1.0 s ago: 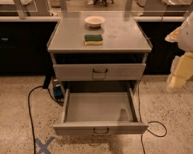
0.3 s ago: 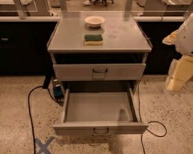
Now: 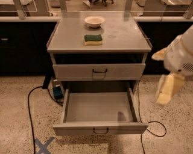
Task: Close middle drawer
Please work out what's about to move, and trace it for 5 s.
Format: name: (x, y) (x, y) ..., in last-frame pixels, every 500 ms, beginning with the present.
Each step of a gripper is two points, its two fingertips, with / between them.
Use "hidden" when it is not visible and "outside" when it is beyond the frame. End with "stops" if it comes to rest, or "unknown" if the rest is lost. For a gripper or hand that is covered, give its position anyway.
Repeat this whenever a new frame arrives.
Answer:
gray drawer with black handle: (100, 109) (100, 109) (100, 109) (100, 109) (100, 109) (100, 109) (100, 109) (100, 108) (100, 106) (100, 105) (100, 103)
robot gripper: (152, 57)/(160, 104) (133, 86)/(139, 129) (120, 111)/(125, 150) (119, 118)/(124, 152) (119, 125)/(123, 153) (117, 133)/(119, 153) (115, 136)/(116, 153) (113, 134)/(113, 153) (109, 127)/(106, 153) (108, 125)/(106, 149) (107, 124)/(105, 144)

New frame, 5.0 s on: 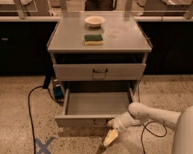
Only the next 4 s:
gray drawer with black handle: (100, 103) (99, 97) (99, 95) (99, 93) (99, 90) (99, 89) (99, 86) (99, 85) (99, 83)
robot gripper: (107, 124)/(105, 144) (108, 117)/(105, 138) (108, 112)/(105, 131) (108, 108)/(105, 126) (107, 103)/(104, 121) (109, 101)/(105, 118) (112, 96)/(107, 110) (112, 95)/(107, 108) (111, 94)/(106, 106)

